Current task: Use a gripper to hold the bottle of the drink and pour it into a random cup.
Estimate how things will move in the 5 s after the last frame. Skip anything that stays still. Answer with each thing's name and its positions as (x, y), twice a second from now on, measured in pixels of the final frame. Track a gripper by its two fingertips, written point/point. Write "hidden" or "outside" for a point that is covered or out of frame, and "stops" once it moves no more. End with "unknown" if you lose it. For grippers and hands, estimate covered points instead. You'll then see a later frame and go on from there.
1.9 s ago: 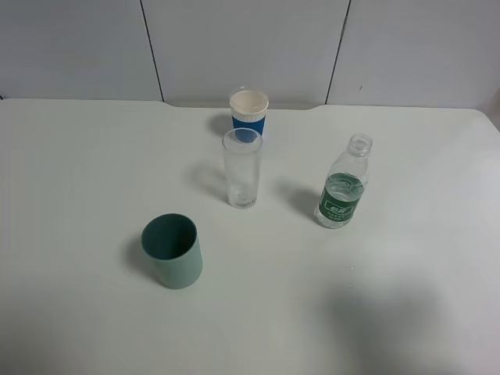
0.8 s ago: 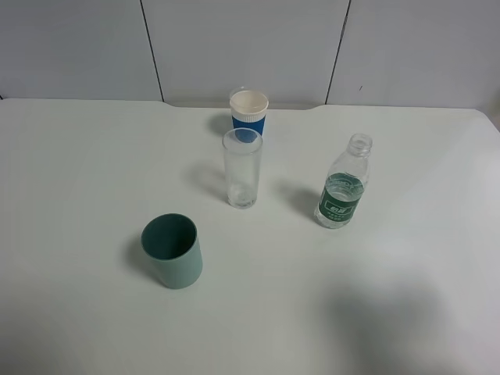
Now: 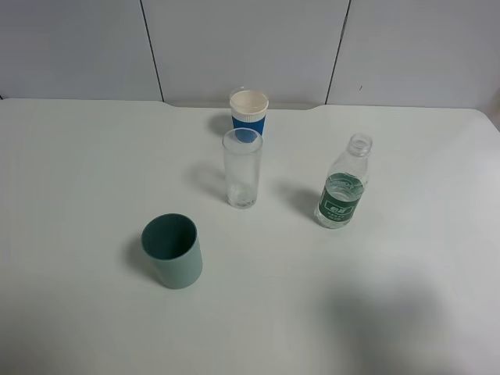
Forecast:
black gripper: outside outside outside outside outside outside (433, 196)/(437, 185) (368, 209)/(375, 201) (361, 213)/(377, 199) (362, 212)/(403, 192) (349, 195)/(405, 164)

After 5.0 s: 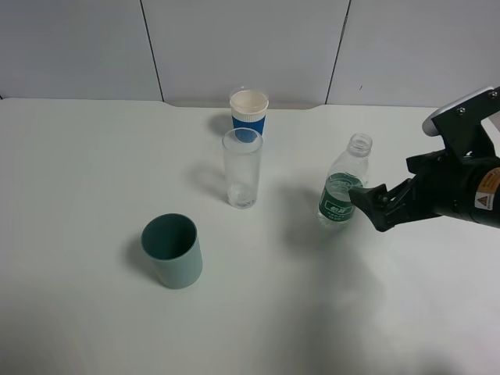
clear plastic bottle with green label: (344, 184) (344, 184) (344, 184) (344, 184) (344, 184) (344, 184) (342, 185) (342, 184) (352, 175) (361, 167) (371, 154)
black gripper: (350, 193)/(407, 162) (331, 216)/(382, 185) (317, 231)/(364, 205) (316, 224)/(363, 193) (314, 213)/(361, 179) (312, 202)/(359, 166) (323, 195)/(350, 172) (322, 195)/(350, 172) (330, 186)/(360, 164) (338, 178)/(371, 156) (346, 163)/(381, 142)

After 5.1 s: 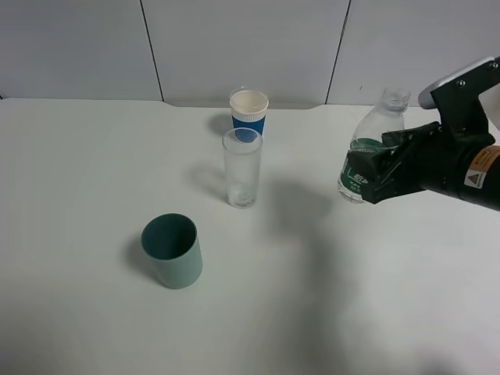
clear plastic bottle with green label: (372, 149) (345, 115) (312, 118) (302, 113) (316, 90) (338, 84) (333, 97) (328, 104) (325, 102) (323, 93) (321, 87)
black gripper: (348, 158)/(382, 138) (320, 128)/(354, 104) (287, 132)/(320, 105) (276, 126)/(311, 99) (288, 105)/(325, 80) (313, 101)/(348, 75) (311, 118)/(345, 90) (305, 128)/(341, 97) (299, 128)/(337, 96) (296, 121)/(335, 88) (294, 115)/(333, 81)

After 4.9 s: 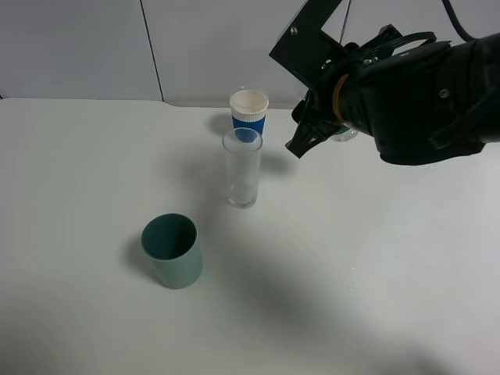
clear plastic bottle with green label: (321, 86) (323, 93) (326, 100) (328, 107) (326, 105) (323, 103) (318, 98) (312, 97) (311, 95) stops
black gripper: (294, 114)/(333, 80) (296, 119)/(333, 85) (298, 124)/(333, 89) (300, 129)/(333, 94) (300, 128)/(329, 89) (300, 126)/(324, 85) (298, 123)/(316, 78) (297, 123)/(306, 76) (301, 122)/(301, 74) (303, 120)/(299, 73) (304, 119)/(298, 72)

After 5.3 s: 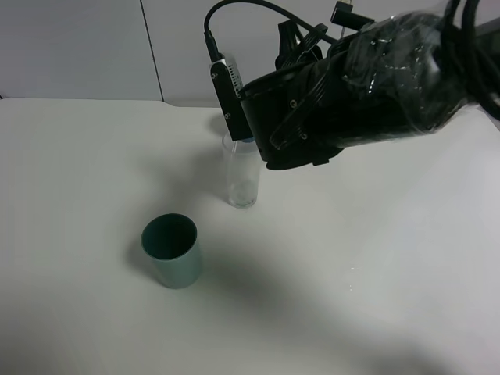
clear plastic bottle with green label: (311, 92) (315, 90) (316, 89) (317, 87) (318, 86) (319, 86) (320, 85) (320, 85) (318, 80) (313, 77) (311, 77)
black gripper: (305, 119)/(298, 72) (310, 116)/(302, 70) (311, 116)/(302, 69) (314, 114)/(302, 68) (316, 113)/(303, 67) (317, 112)/(304, 67) (318, 112)/(304, 66) (318, 112)/(304, 66) (316, 107)/(302, 62) (313, 103)/(297, 59) (312, 103)/(293, 59)

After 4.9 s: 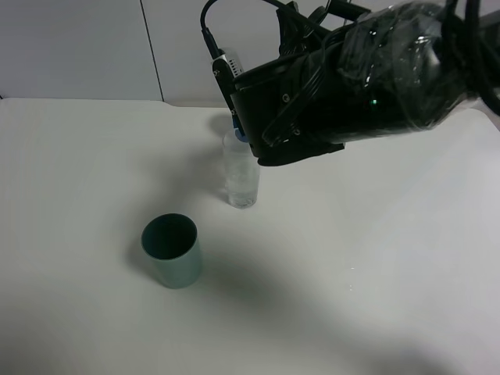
clear plastic bottle with green label: (311, 77) (310, 76) (309, 74) (307, 71) (306, 67) (304, 65) (304, 63) (308, 65) (316, 50) (318, 39) (329, 64)
black gripper: (312, 103)/(294, 59) (313, 102)/(292, 59) (313, 99)/(290, 58) (314, 96)/(287, 56) (314, 92)/(284, 54) (315, 88)/(282, 53) (314, 86)/(281, 52) (305, 91)/(292, 48) (291, 72)/(320, 32) (277, 54)/(323, 22) (291, 61)/(334, 37)

